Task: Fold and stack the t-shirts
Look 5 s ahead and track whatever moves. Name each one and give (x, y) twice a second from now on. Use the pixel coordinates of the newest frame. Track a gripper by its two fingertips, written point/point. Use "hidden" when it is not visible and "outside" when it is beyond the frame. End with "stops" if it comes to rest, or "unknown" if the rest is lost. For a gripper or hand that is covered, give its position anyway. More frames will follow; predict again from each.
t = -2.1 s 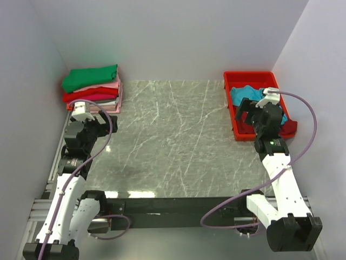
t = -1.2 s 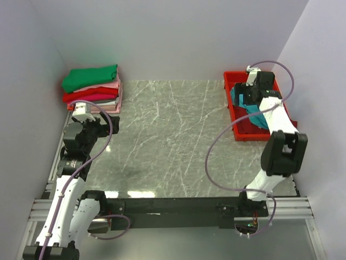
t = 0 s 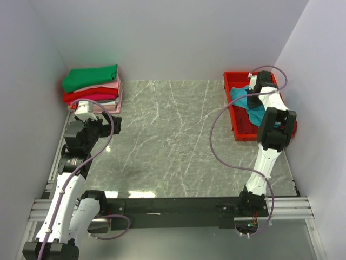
teal t-shirt: (256, 107) (241, 106) (217, 105) (195, 131) (159, 153) (149, 159) (143, 162) (143, 162) (143, 162) (144, 162) (148, 148)
robot's left gripper: (103, 119)/(121, 118) (103, 119)/(121, 118) (102, 118)/(120, 117) (101, 116)/(119, 116) (92, 116)/(111, 114) (88, 116)/(109, 114) (113, 125)/(128, 122) (142, 145)/(155, 145) (146, 153)/(160, 156) (146, 155)/(153, 157) (147, 145)/(147, 145)
robot's right gripper: (250, 108)/(250, 108) (245, 95)/(245, 95) (215, 72)/(215, 72) (178, 94)/(178, 94) (129, 125)/(129, 125) (146, 124)/(154, 109) (181, 143)/(188, 131) (183, 135)/(192, 130) (181, 136)/(189, 133) (182, 136)/(186, 135) (184, 130)/(184, 130)

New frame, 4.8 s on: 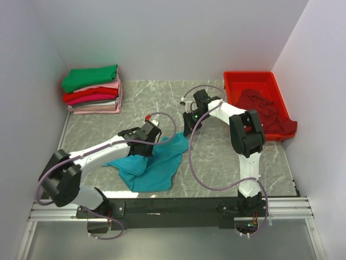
teal t-shirt: (144, 162) (155, 122) (166, 92) (175, 113) (177, 146) (177, 153) (177, 153) (177, 153) (184, 146) (192, 136) (192, 136)
robot's left gripper: (147, 153)/(147, 153) (141, 124)/(141, 124) (120, 70)/(120, 70) (141, 149)/(141, 149) (132, 168)/(145, 164) (134, 150)/(147, 146) (137, 151)/(148, 147) (142, 153)/(150, 150) (148, 143)/(148, 143) (145, 127)/(150, 126) (133, 139)/(143, 135)
robot's right gripper: (184, 135)/(184, 135) (188, 104)/(188, 104) (216, 43)/(216, 43) (206, 131)/(206, 131) (208, 170)/(209, 156) (189, 133)/(196, 127) (184, 129)/(191, 124) (182, 131)/(185, 128) (189, 120)/(189, 120) (207, 111)/(207, 111) (209, 118)/(215, 112)

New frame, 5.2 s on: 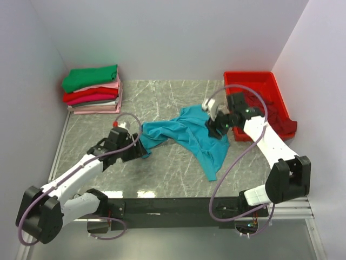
teal t-shirt: (191, 136) (191, 136) (190, 135) (178, 106) (177, 108) (187, 140) (187, 141) (187, 141) (187, 141) (186, 142) (184, 149)
robot's left gripper: (136, 156)/(147, 152) (141, 157)/(152, 152) (143, 151)/(144, 150) (124, 96)/(124, 96) (104, 75)/(104, 75) (123, 169)/(134, 160) (129, 151)/(140, 142) (135, 148)/(148, 142) (128, 157)/(140, 149) (124, 155)/(136, 147) (125, 156)/(137, 148)
robot's right gripper: (209, 136)/(213, 128) (208, 158)/(212, 150) (207, 155)/(207, 155) (212, 91)/(212, 91) (243, 72)/(243, 72) (226, 171)/(228, 159) (198, 143)/(202, 136) (177, 126)/(181, 121) (175, 137)/(177, 134) (175, 150)/(175, 150) (187, 208)/(184, 203)

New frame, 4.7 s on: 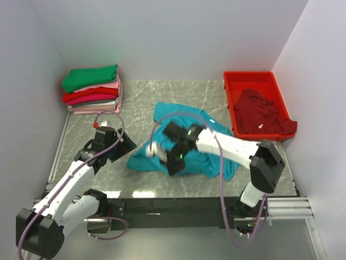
teal t-shirt: (186, 142) (183, 152) (184, 152) (183, 151) (176, 148) (170, 145) (170, 145) (170, 145) (178, 148) stops
robot's left gripper: (123, 153)/(136, 145) (125, 157)/(137, 149) (131, 169)/(142, 159) (133, 169)/(140, 163) (120, 153)/(120, 153) (112, 142)/(118, 136) (98, 144)/(109, 131) (101, 147)/(111, 134) (104, 146)/(113, 134) (110, 129)/(118, 122) (118, 126)/(123, 122)
robot's right gripper: (171, 175)/(171, 175) (181, 187)/(178, 179) (189, 131)/(193, 127) (197, 115)/(202, 112) (199, 110)/(199, 110) (211, 105)/(212, 105) (191, 105)/(198, 102) (197, 111)/(197, 111) (216, 120)/(216, 120) (214, 125)/(214, 125) (213, 126)/(213, 126)

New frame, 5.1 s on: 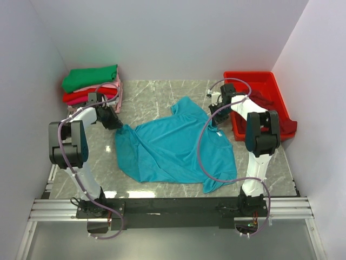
teal t-shirt: (179, 149) (177, 149) (177, 149) (177, 149) (177, 149) (177, 149) (174, 152) (172, 156) stops
robot's left gripper: (120, 127)/(123, 125) (104, 135)/(104, 135) (93, 136)/(99, 129) (85, 133)/(94, 125) (76, 133)/(86, 124) (75, 133)/(86, 124) (74, 133)/(84, 124) (80, 134)/(90, 124) (101, 150)/(107, 140) (104, 148)/(110, 140) (106, 146)/(108, 144)
robot's right gripper: (213, 126)/(213, 126) (214, 125)/(214, 125) (207, 125)/(213, 121) (153, 166)/(154, 158) (142, 167)/(144, 160) (143, 165)/(143, 165) (142, 201)/(142, 200) (158, 167)/(156, 156) (197, 107)/(204, 105) (200, 113)/(206, 111) (199, 112)/(205, 111)

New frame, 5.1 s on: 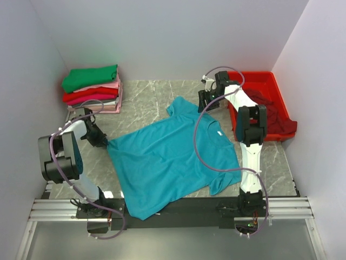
robot's left gripper: (106, 145)/(107, 144) (101, 144)/(101, 144) (93, 139)/(101, 134) (102, 146)/(107, 142) (104, 143)/(104, 143) (105, 143)/(105, 143) (106, 141)/(106, 141) (106, 140)/(106, 140) (108, 140)/(108, 140) stops
robot's right gripper: (199, 112)/(205, 111) (198, 104)/(205, 101) (197, 107)/(204, 104) (197, 110)/(204, 107) (194, 102)/(201, 99) (197, 111)/(201, 109) (200, 115)/(200, 115) (209, 129)/(212, 128) (193, 105)/(199, 102) (187, 106)/(193, 104) (186, 108)/(192, 107)

